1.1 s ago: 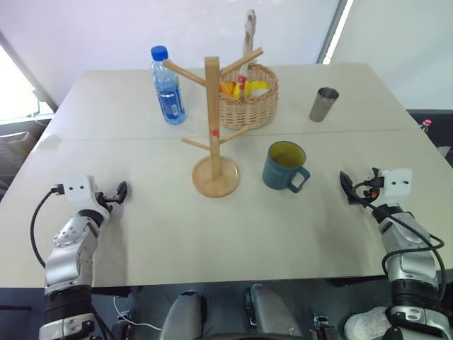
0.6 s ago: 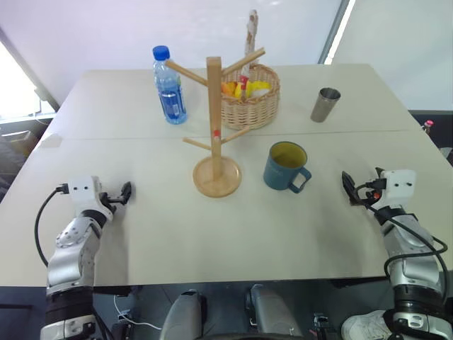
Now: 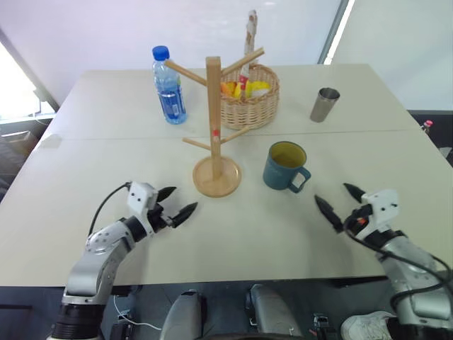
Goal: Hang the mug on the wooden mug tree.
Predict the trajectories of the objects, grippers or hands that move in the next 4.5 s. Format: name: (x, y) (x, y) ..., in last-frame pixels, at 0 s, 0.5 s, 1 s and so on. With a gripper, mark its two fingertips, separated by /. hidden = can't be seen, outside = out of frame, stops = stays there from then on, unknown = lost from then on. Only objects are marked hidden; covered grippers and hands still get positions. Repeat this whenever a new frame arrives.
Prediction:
teal mug with yellow interior: (286, 166) (286, 166) (287, 166) (272, 165) (234, 165) (210, 160) (204, 162) (204, 162) (207, 160) (209, 159)
left gripper: (176, 187)/(197, 203) (198, 191)/(218, 213) (214, 193)/(232, 220) (210, 189)/(228, 216) (185, 178)/(205, 202) (168, 169)/(189, 191) (164, 159)/(183, 185) (160, 152)/(179, 179) stops
right gripper: (314, 195)/(343, 183) (300, 193)/(329, 184) (296, 184)/(325, 178) (283, 172)/(300, 168) (249, 152)/(258, 146) (226, 137)/(231, 130) (219, 138)/(223, 131) (216, 139)/(220, 132) (217, 141)/(221, 135) (218, 145)/(222, 140)

